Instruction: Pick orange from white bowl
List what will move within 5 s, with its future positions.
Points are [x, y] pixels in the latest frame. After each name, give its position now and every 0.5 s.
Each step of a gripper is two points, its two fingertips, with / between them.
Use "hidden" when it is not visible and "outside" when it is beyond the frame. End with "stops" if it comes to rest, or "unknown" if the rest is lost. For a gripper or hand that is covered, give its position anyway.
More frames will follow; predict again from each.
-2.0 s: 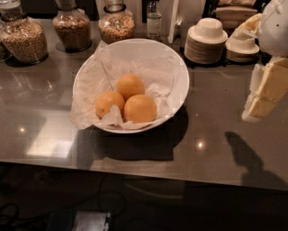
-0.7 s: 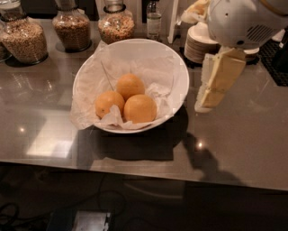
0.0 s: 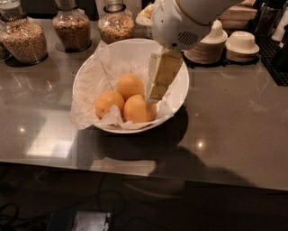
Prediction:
robot gripper: [151, 100]/[138, 21] [149, 104]/[138, 26] [144, 113]/[138, 39] [138, 114]/[138, 42] [135, 114]/[137, 42] [133, 106]/[134, 54] [135, 101]/[133, 69] [136, 110]/[134, 73] [136, 117]/[134, 80] [136, 121]/[135, 88] [135, 125]/[135, 92]

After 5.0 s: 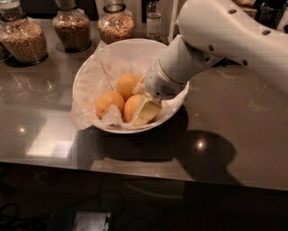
large orange: [140, 110] [140, 110] [139, 110] [138, 106] [136, 96] [129, 89] [143, 109] stops
robot gripper: [135, 125]/[135, 92] [133, 124]/[134, 93] [131, 124]/[132, 93] [129, 119]/[131, 89] [126, 107]/[128, 76] [124, 64]/[122, 58] [123, 43]/[122, 36] [124, 48]/[122, 41] [128, 62]/[126, 56] [133, 98]/[132, 57] [138, 120]/[140, 59]

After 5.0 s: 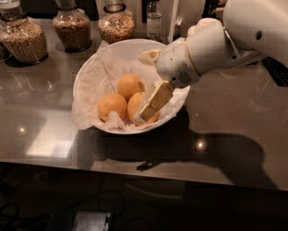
robot gripper: [138, 120]/[140, 59] [133, 111]/[139, 65] [140, 108]/[146, 60] [145, 110]/[152, 59] [144, 115]/[152, 70] [140, 120]/[150, 81] [134, 125]/[145, 88] [131, 124]/[144, 88] [131, 122]/[144, 89] stops

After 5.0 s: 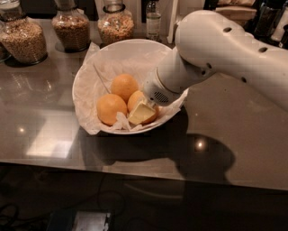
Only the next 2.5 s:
large orange: [143, 107] [139, 92] [135, 61] [133, 44] [130, 51] [126, 60]
robot gripper: [130, 121]/[143, 89] [126, 107]/[138, 74] [120, 76]/[135, 41] [120, 67]/[126, 18] [119, 83]/[114, 20] [116, 97]/[103, 25]

